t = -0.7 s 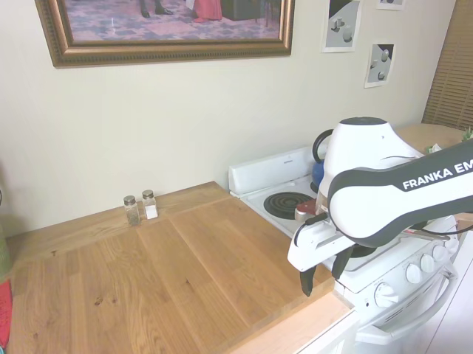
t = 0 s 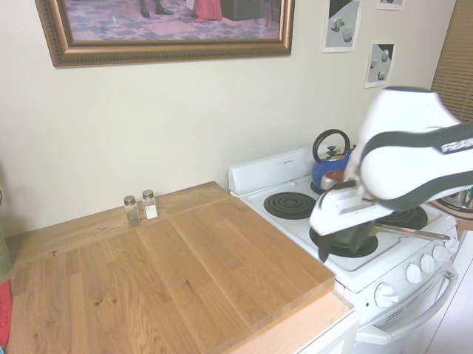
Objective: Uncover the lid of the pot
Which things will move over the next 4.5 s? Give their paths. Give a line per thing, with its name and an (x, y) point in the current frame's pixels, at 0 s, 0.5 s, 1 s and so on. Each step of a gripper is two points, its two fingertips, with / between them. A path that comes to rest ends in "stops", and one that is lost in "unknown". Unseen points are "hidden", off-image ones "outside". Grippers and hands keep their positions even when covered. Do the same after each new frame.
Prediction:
glass pot lid: hidden hidden hidden (346, 204) (346, 204) (347, 197) (326, 190) (250, 210) (231, 235) (229, 239)
robot gripper: (323, 262)/(352, 252) (331, 237)/(354, 231) (338, 213)/(357, 209) (345, 193)/(357, 192) (346, 195)/(353, 193) (346, 190)/(349, 188) (325, 181)/(329, 179) (248, 199)/(253, 196) (229, 229)/(234, 227) (231, 235)/(236, 232)

